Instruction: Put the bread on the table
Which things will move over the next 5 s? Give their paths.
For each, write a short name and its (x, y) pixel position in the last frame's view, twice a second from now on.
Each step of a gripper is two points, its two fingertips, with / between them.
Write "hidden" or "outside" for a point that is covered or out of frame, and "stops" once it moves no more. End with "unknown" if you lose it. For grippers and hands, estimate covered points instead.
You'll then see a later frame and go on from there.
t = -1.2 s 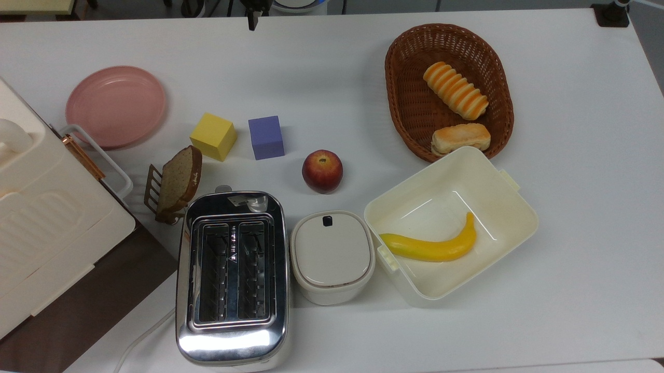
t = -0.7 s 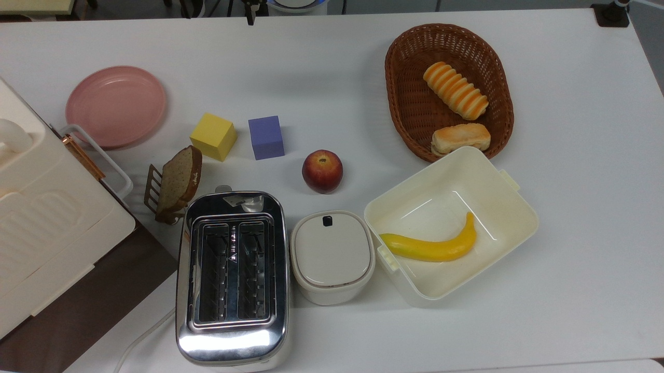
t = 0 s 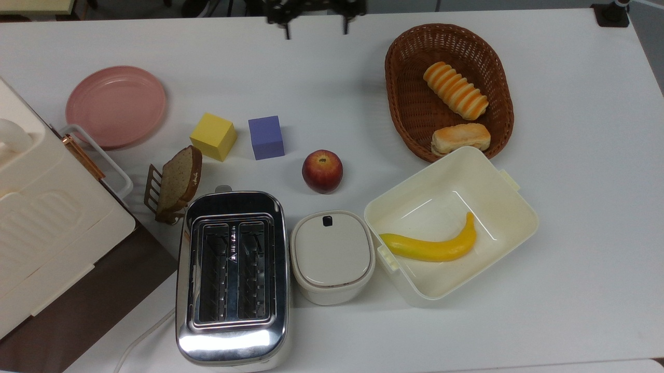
long striped bread roll: (455, 90) (455, 90) (455, 90) (455, 90) (455, 90) (455, 90) (454, 92) (448, 99) (453, 83) (395, 81) (346, 88)
gripper: (288, 36)/(340, 32) (398, 39)/(438, 22) (432, 64)/(469, 50) (437, 69)/(470, 53) (432, 79)/(462, 61) (430, 84)/(458, 65) (430, 96)/(456, 78) (438, 95)/(444, 91) (447, 75)/(453, 73) (396, 68)/(403, 68) (326, 76)/(333, 78)

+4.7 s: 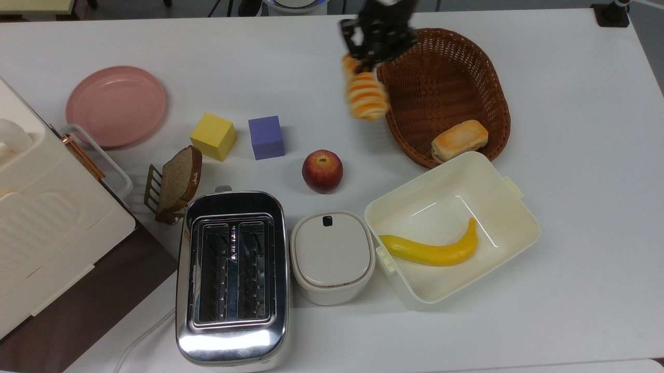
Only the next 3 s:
long striped bread roll: (364, 87) (335, 89) (341, 96) (347, 103) stops
gripper: (358, 75)/(365, 76) (331, 76)/(338, 77) (325, 69)/(354, 73) (307, 58)/(354, 68) (205, 23)/(259, 44) (196, 22)/(249, 37) (212, 39)/(267, 50)

